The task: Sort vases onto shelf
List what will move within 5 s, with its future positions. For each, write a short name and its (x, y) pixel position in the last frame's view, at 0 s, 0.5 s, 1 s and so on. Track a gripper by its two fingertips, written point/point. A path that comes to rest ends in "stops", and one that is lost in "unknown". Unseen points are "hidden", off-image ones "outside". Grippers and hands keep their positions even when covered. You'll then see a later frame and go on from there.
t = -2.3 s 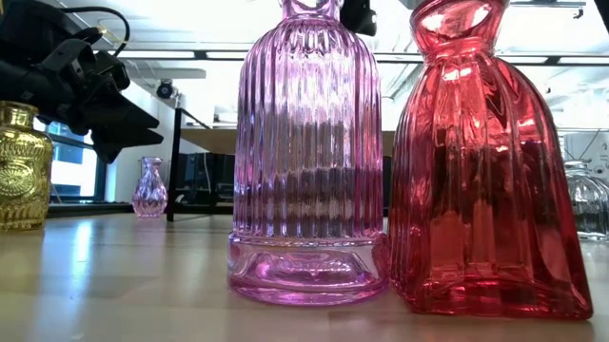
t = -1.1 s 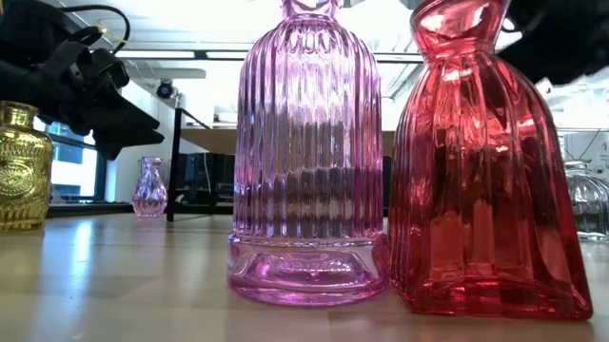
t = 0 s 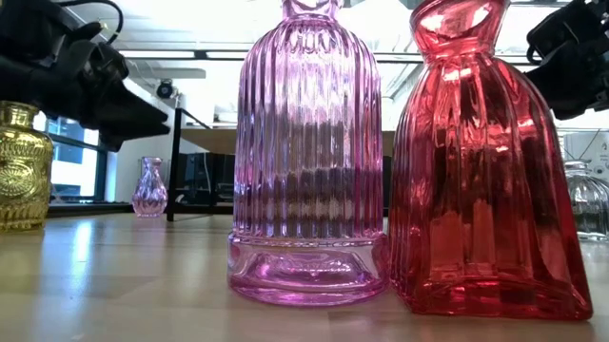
robot's left gripper: (172, 129)/(169, 119) (184, 75)/(183, 60) (215, 54)/(218, 39) (256, 85)/(261, 72) (262, 111)/(266, 97) (273, 120)/(270, 109) (274, 125)/(267, 120) (273, 143)/(266, 140) (278, 153)/(271, 151) stops
robot's right gripper: (483, 97)/(474, 103) (482, 97)/(473, 104) (483, 98)/(473, 104) (483, 99)/(474, 106) (483, 99)/(474, 106) (484, 99)/(474, 106) (484, 99)/(474, 106) (485, 105)/(475, 111) (486, 112)/(477, 118) stops

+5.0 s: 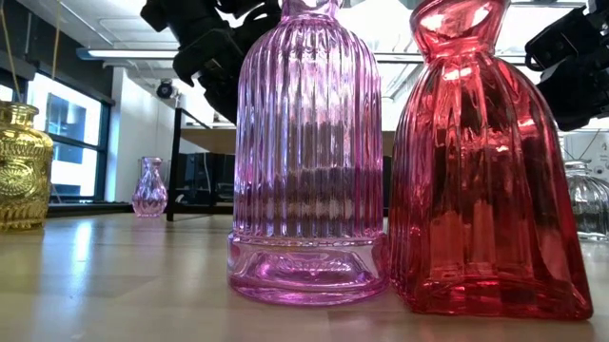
robot's left gripper: (274, 154)/(273, 154) (272, 146)/(272, 146) (267, 141)/(267, 141) (269, 94)/(269, 94) (269, 45)/(269, 45) (275, 56)/(275, 56) (283, 61)/(282, 61) (285, 69)/(285, 69) (289, 85)/(289, 85) (284, 93)/(284, 93) (285, 95)/(284, 95)

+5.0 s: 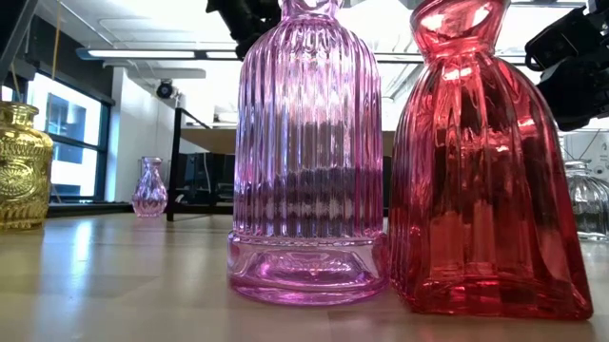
robot's left gripper: (285, 95)/(284, 95) (285, 96)/(284, 96) (287, 95)/(286, 95) (287, 95)/(286, 95) (287, 95)/(286, 95) (285, 96)/(284, 96) (285, 87)/(283, 87) (264, 76)/(261, 73) (214, 57)/(209, 49) (166, 64)/(163, 59) (154, 99)/(154, 97)

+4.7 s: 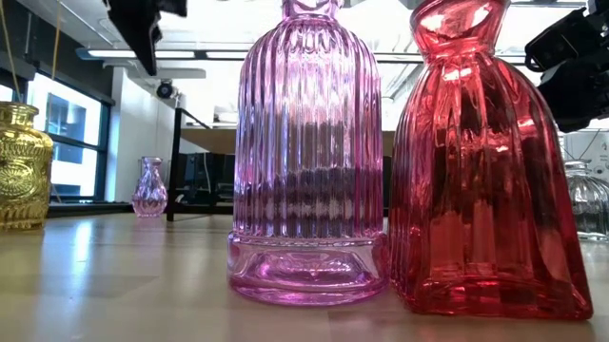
small pink glass vase: (149, 190) (149, 190) (149, 190) (149, 190) (149, 190) (148, 190) (147, 190) (151, 190) (135, 177) (132, 142) (152, 108)
robot's left gripper: (156, 76)/(153, 73) (153, 114)/(154, 112) (148, 131)/(151, 130) (151, 145)/(155, 145) (153, 155)/(156, 154) (151, 165)/(155, 164) (153, 166)/(154, 165) (152, 165)/(152, 164) (138, 151)/(138, 151) (128, 118)/(128, 118) (145, 81)/(145, 81)

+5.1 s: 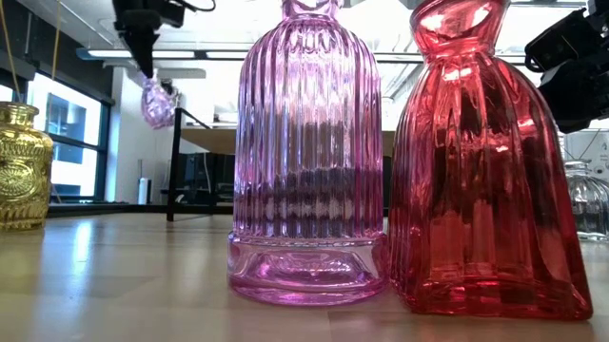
small pink glass vase: (157, 101) (189, 92) (202, 97) (215, 102) (228, 107) (230, 110) stops
robot's left gripper: (152, 77)/(152, 77) (185, 67)/(185, 67) (210, 67)/(210, 67) (219, 80)/(219, 80) (227, 87)/(226, 87) (229, 90)/(229, 90) (229, 91)/(229, 91) (231, 96)/(231, 96) (232, 98)/(231, 98) (232, 97)/(231, 97) (231, 91)/(229, 91)

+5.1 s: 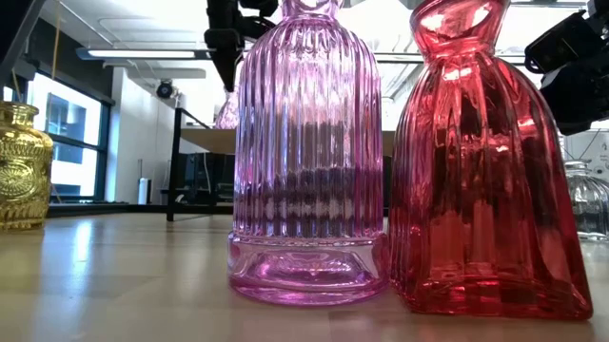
robot's left gripper: (231, 91)/(230, 91) (227, 77)/(226, 77) (209, 44)/(209, 44) (141, 54)/(139, 51) (138, 83)/(137, 78) (160, 51)/(158, 43) (173, 78)/(170, 72) (162, 80)/(158, 74) (161, 84)/(156, 79) stops

